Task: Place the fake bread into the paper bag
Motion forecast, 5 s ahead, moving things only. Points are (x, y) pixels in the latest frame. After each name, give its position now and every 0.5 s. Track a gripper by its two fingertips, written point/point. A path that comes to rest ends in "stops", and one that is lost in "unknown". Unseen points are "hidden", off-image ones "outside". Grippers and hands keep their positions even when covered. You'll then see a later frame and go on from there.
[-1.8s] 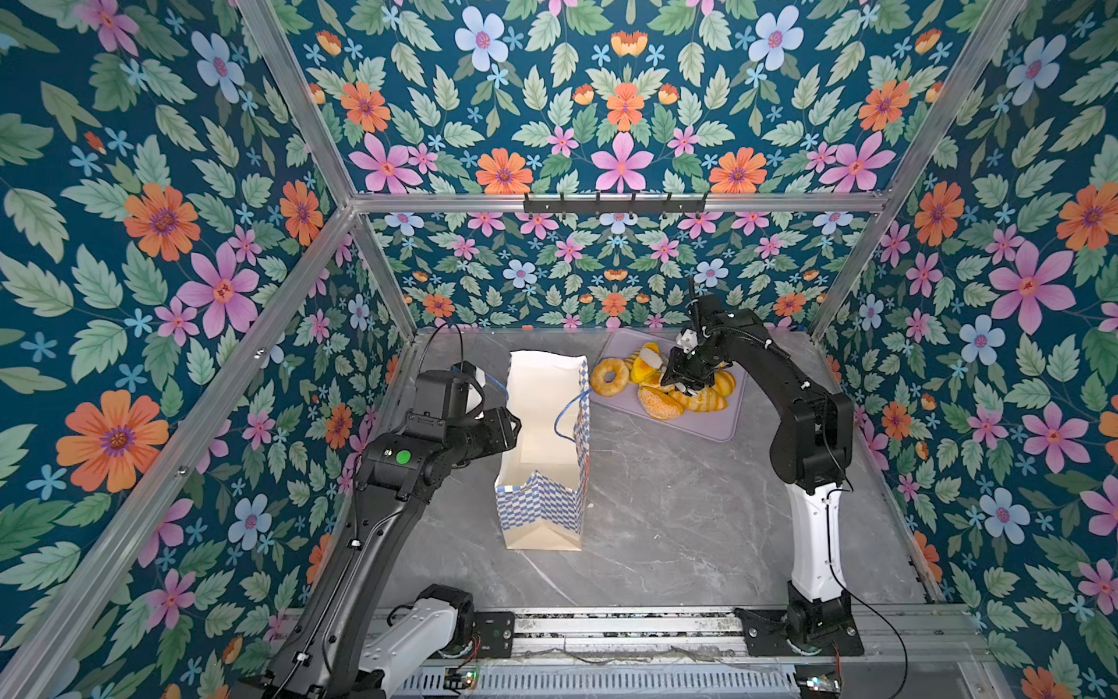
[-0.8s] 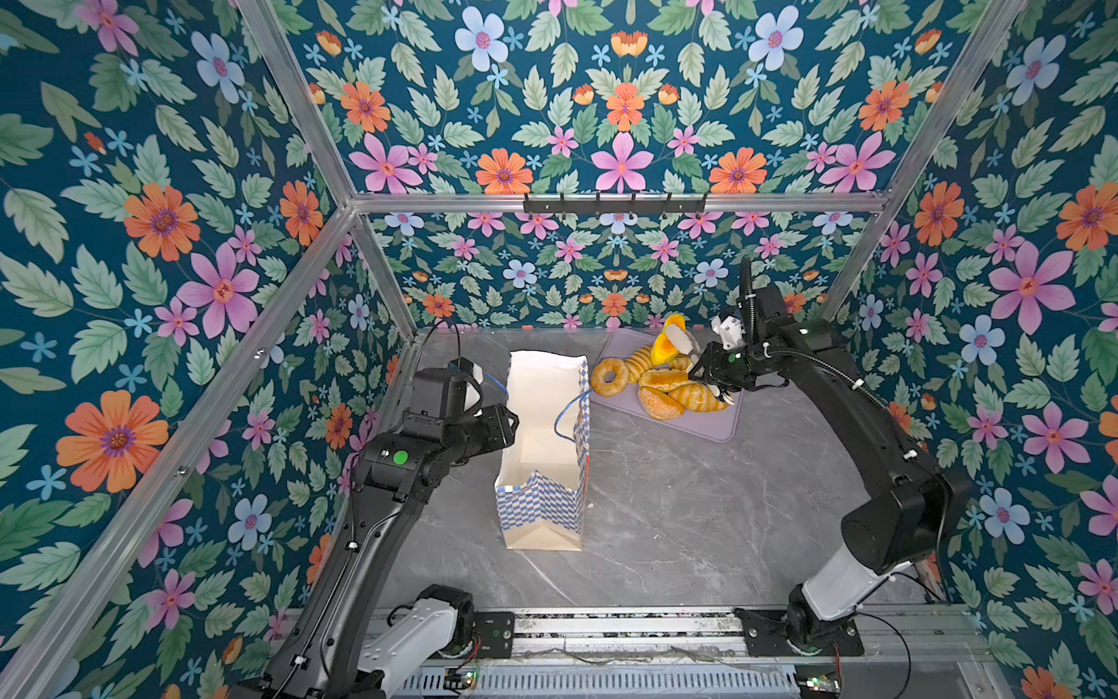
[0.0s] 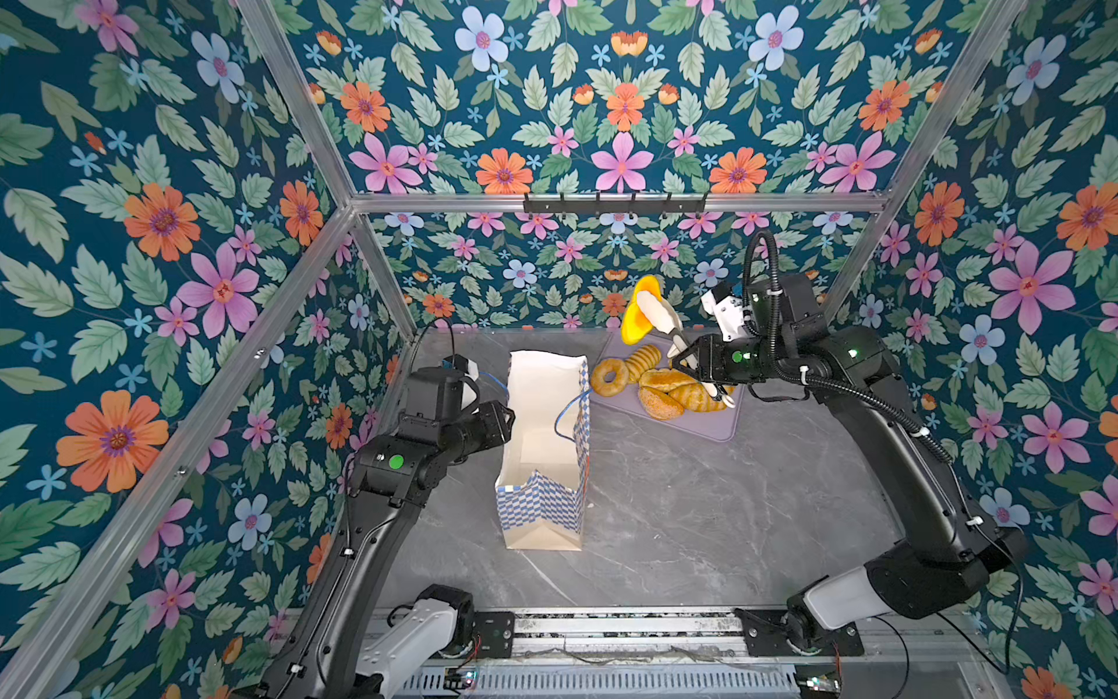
yellow ridged bread roll: (641, 309) (602, 306) (571, 320) (557, 353) (555, 376) (547, 440) (551, 459) stops
white-tipped tongs: (685, 353) (653, 347) (625, 355) (611, 375) (607, 386) (604, 387) (620, 375) (657, 368) (712, 383) (734, 411) (735, 424)
right gripper: (673, 362)/(688, 349) (642, 359)/(659, 346) (617, 368)/(633, 353) (605, 388)/(619, 372) (603, 399)/(617, 383) (600, 405)/(616, 382) (614, 392)/(631, 370) (649, 383)/(667, 364) (700, 396)/(720, 382) (720, 420)/(741, 410) (720, 431)/(742, 423)

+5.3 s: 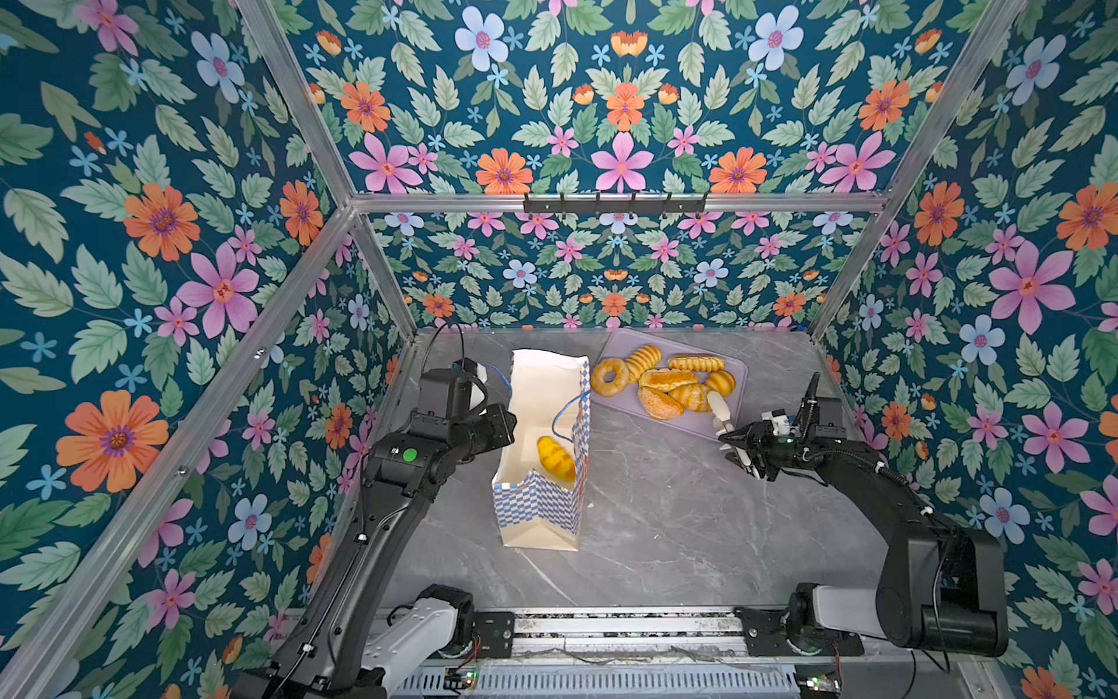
croissant: (695, 397) (695, 397) (695, 396) (695, 395) (696, 395) (700, 386) (702, 367) (691, 355) (656, 338) (611, 328) (580, 336)
white-tipped tongs: (735, 432) (727, 426) (718, 419) (717, 416) (720, 418) (725, 412) (725, 398) (714, 389) (684, 377) (648, 372) (628, 374)
right gripper: (720, 437)/(742, 430) (712, 431)/(734, 424) (704, 423)/(726, 416) (703, 422)/(722, 415) (705, 425)/(725, 416) (710, 420)/(729, 412) (711, 409)/(730, 398) (700, 401)/(720, 389) (674, 391)/(691, 377) (643, 388)/(659, 372) (624, 391)/(641, 374)

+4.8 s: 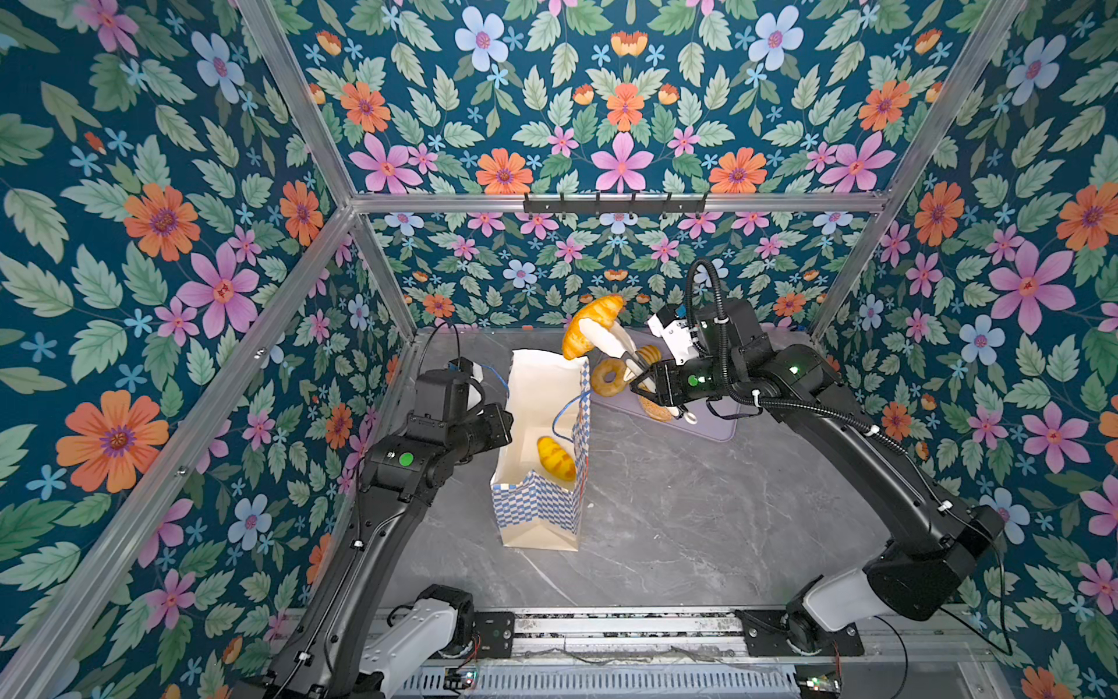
croissant: (590, 325) (568, 348) (560, 361) (552, 381) (541, 412) (530, 443) stops
white-tipped tongs: (634, 367) (620, 381) (614, 388) (611, 391) (616, 384) (621, 378) (643, 384) (671, 396) (699, 408) (696, 422) (685, 425)
right gripper: (629, 384)/(646, 369) (618, 398)/(634, 381) (611, 406)/(627, 388) (608, 409)/(624, 391) (612, 403)/(630, 384) (616, 398)/(636, 378) (636, 404)/(657, 384) (663, 414)/(683, 396) (690, 424)/(709, 408) (685, 436)/(704, 419) (680, 435)/(696, 418)

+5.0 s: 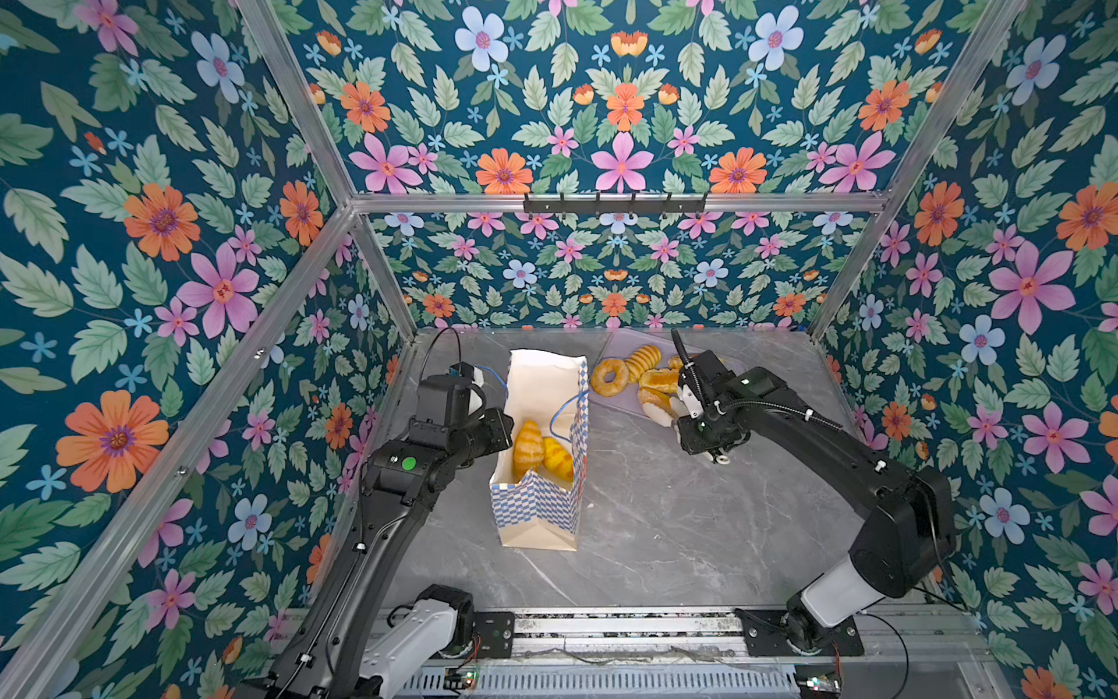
oval sugared bread: (660, 404) (660, 404) hidden hidden hidden hidden hidden hidden (657, 388) (655, 369) (644, 346)
white-tipped tongs: (685, 425) (675, 418) (668, 414) (666, 412) (666, 412) (666, 411) (666, 411) (669, 410) (677, 404) (681, 395) (673, 379)
right gripper: (680, 435)/(695, 418) (670, 429)/(685, 411) (661, 424)/(677, 407) (660, 422)/(674, 406) (661, 421)/(674, 407) (661, 420)/(674, 407) (662, 420)/(674, 407) (665, 419)/(677, 406) (671, 414)/(684, 402) (674, 405)/(687, 393) (670, 391)/(684, 377)

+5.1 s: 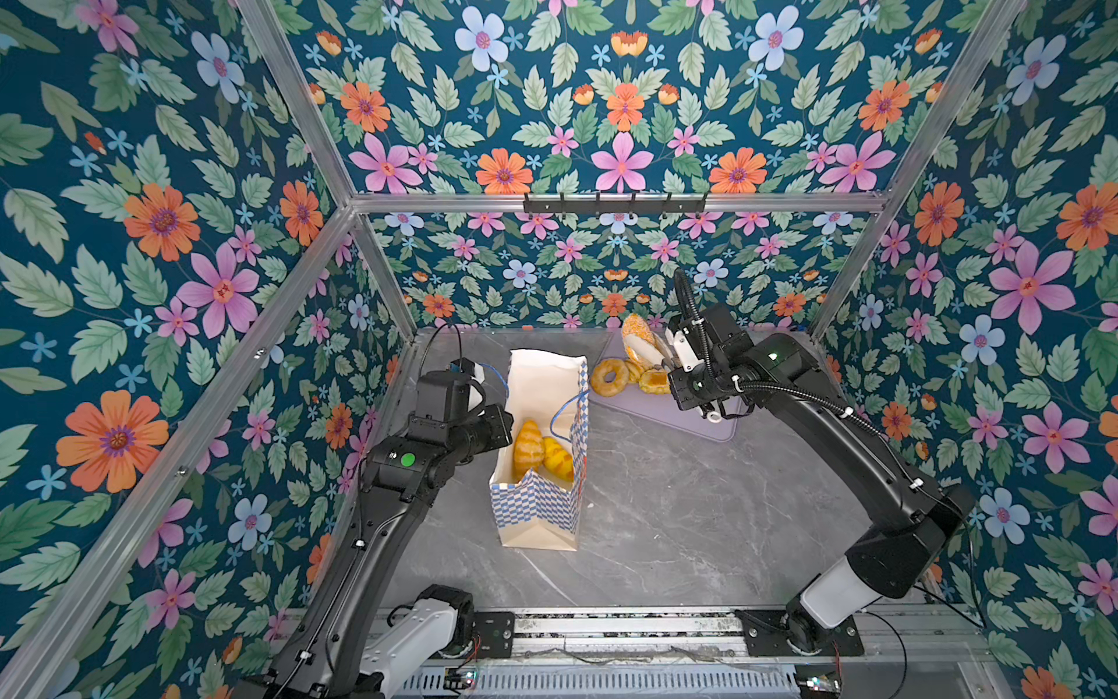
oval sugared bread: (641, 341) (611, 325) (585, 325) (559, 340) (543, 351) hidden hidden hidden hidden hidden hidden
white-tipped tongs: (671, 376) (652, 363) (633, 362) (610, 372) (596, 380) (597, 380) (599, 377) (621, 367) (653, 362) (664, 372) (654, 391)
right gripper: (669, 388)/(683, 374) (648, 377)/(664, 362) (626, 377)/(642, 360) (606, 388)/(621, 371) (594, 397)/(609, 379) (594, 399)/(610, 377) (595, 397)/(613, 373) (615, 385)/(634, 363) (645, 376)/(663, 358) (653, 385)/(672, 369) (645, 403)/(663, 388)

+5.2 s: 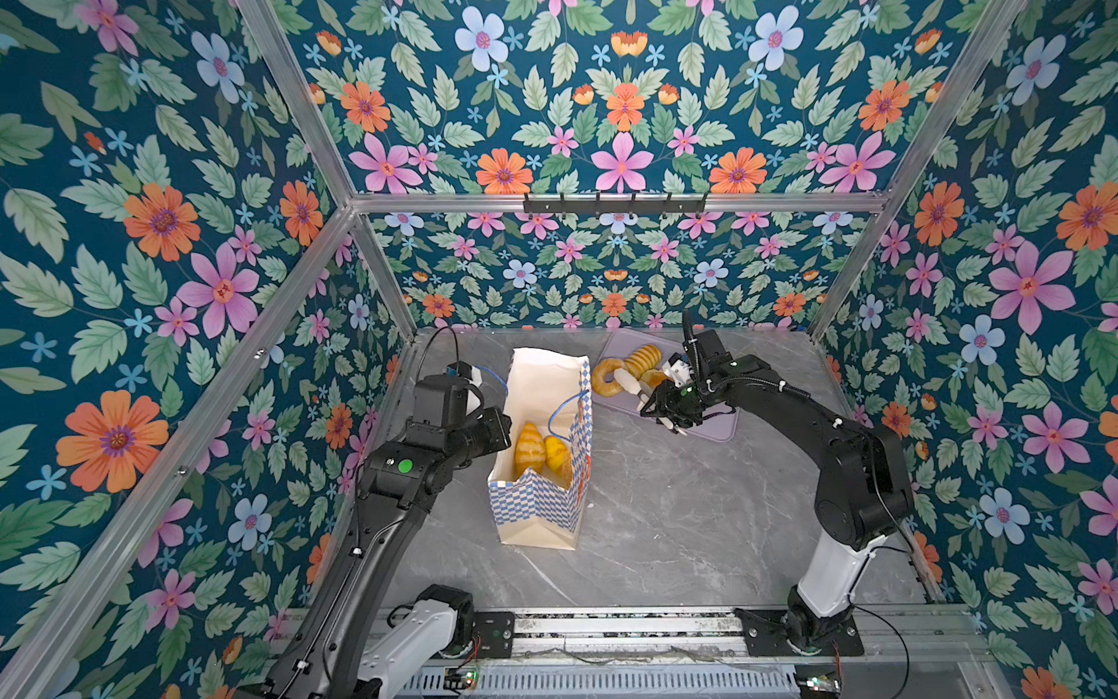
ring-shaped bread: (610, 376) (610, 376) (610, 376) (610, 376) (612, 373) (618, 360) (625, 341) (621, 327) (610, 315) (583, 333) (556, 352)
white-tipped tongs: (650, 398) (644, 400) (639, 399) (636, 397) (641, 395) (649, 387) (658, 375) (658, 367) (653, 362) (634, 374) (614, 387)
right gripper: (641, 411)/(659, 395) (635, 413)/(653, 396) (630, 412)/(647, 396) (628, 409)/(643, 395) (632, 407)/(648, 393) (640, 399)/(655, 385) (649, 389)/(663, 374) (648, 381)/(663, 366) (643, 376)/(659, 362) (627, 390)/(643, 374) (611, 404)/(627, 387)

